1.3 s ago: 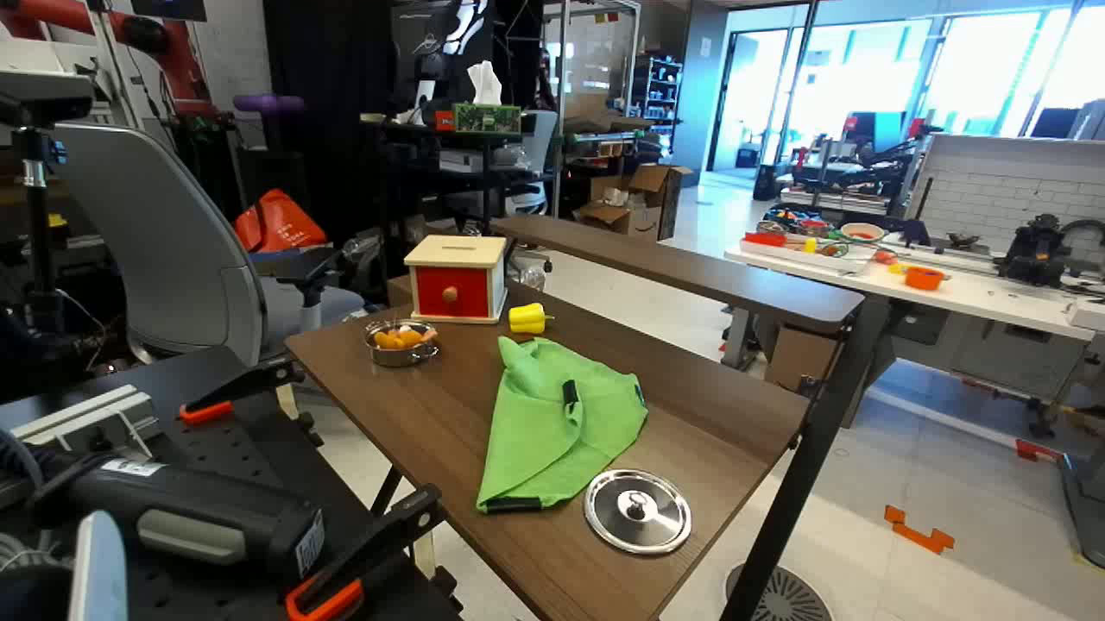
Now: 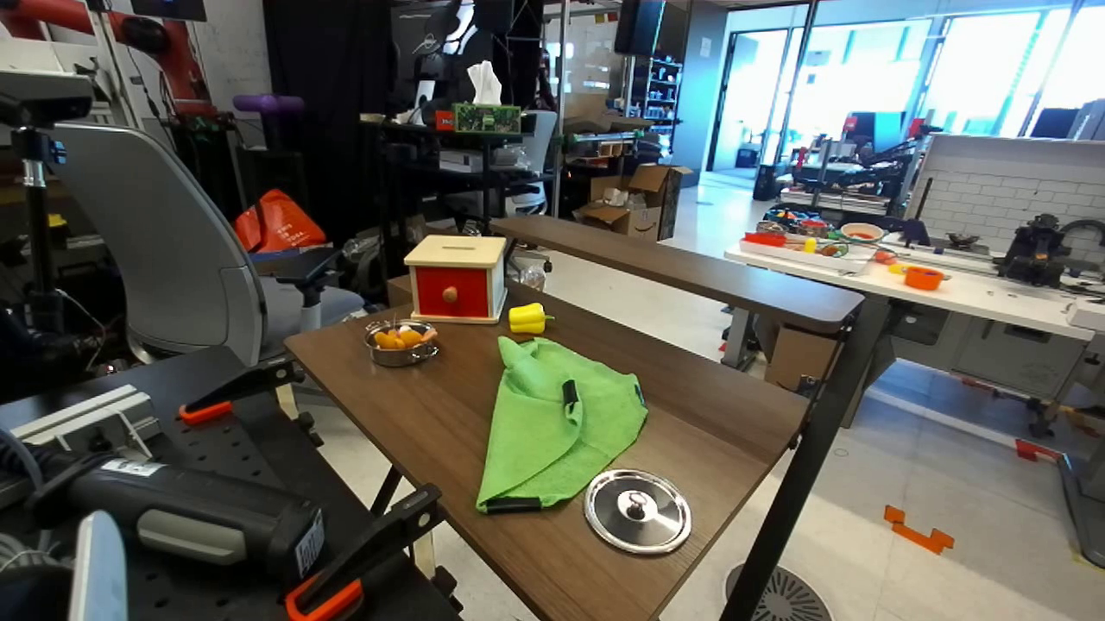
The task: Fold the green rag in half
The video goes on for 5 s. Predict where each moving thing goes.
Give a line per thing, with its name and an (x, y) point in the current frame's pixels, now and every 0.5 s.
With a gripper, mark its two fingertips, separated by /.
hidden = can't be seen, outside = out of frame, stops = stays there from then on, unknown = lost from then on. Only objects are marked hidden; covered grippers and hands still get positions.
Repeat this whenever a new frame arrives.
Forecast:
gripper: (647, 58)/(510, 32) (616, 237)/(520, 200) (601, 403)/(525, 351) (578, 481)/(514, 420) (586, 527)/(526, 463) (573, 535)/(535, 496) (564, 513)/(562, 511) (581, 507)/(550, 484) (599, 499)/(532, 452) (584, 506)/(517, 457) (569, 525)/(521, 486)

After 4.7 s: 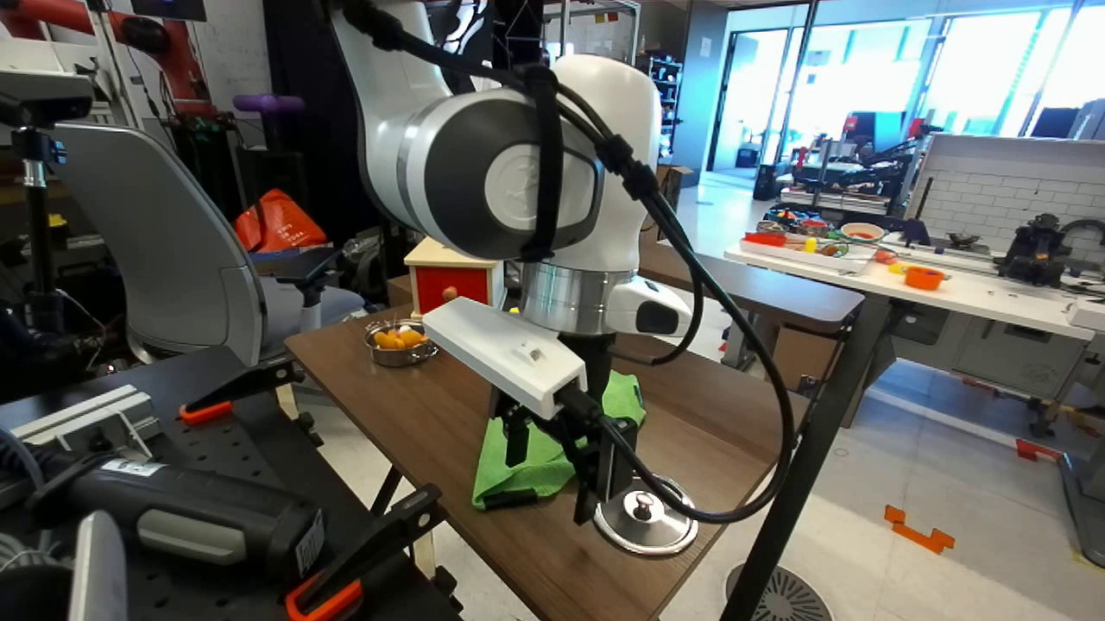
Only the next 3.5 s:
green rag: (552, 421) (557, 426) (562, 423) (568, 400) (575, 378) (575, 382) (575, 391) (575, 393)
gripper: (580, 517)/(515, 466) (563, 521)/(532, 495) (557, 503)/(555, 502) (576, 424)/(575, 423) (589, 345)/(587, 344) (586, 342)/(585, 341) (579, 366)/(578, 365) (572, 380)/(571, 379)

